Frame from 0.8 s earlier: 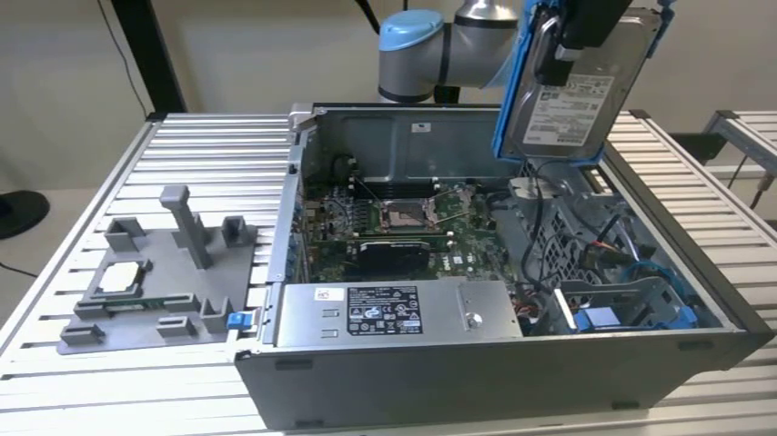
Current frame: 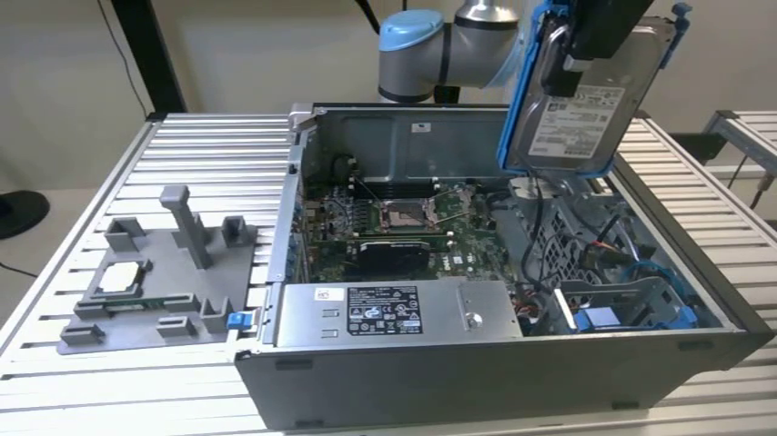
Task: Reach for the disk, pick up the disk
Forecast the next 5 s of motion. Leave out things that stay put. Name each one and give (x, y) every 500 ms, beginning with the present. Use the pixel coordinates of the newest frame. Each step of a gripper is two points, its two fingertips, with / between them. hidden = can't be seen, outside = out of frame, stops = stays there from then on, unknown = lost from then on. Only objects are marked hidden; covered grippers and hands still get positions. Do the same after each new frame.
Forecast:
hard disk in blue caddy: (584, 92) (592, 97) (601, 103) (609, 108) (619, 113) (631, 117) (643, 121) (657, 125) (670, 128) (681, 133) (691, 143)
gripper: (573, 92)/(573, 92) (578, 98)/(578, 98) (583, 105)/(583, 105) (593, 109)/(593, 109) (604, 114)/(604, 114) (616, 118)/(616, 118) (627, 123)/(627, 123) (639, 127)/(639, 127) (651, 132)/(651, 132) (661, 136)/(661, 136) (669, 145)/(669, 145)

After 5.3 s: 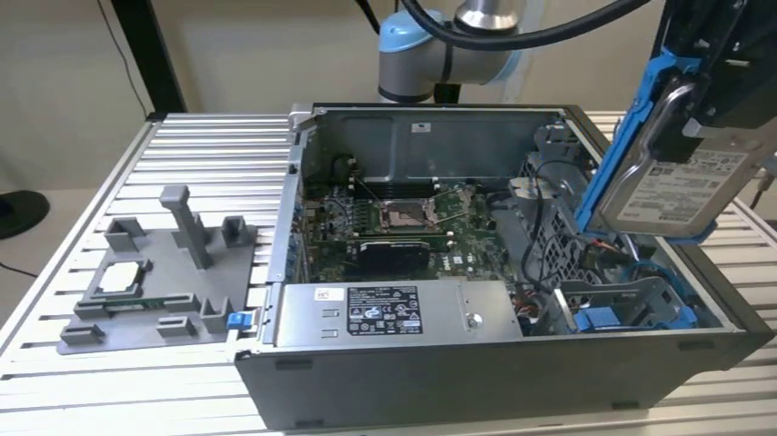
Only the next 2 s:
hard disk in blue caddy: (697, 150) (706, 162) (716, 176) stops
gripper: (674, 151)/(674, 151) (686, 165)/(686, 165) (695, 178)/(695, 178) stops

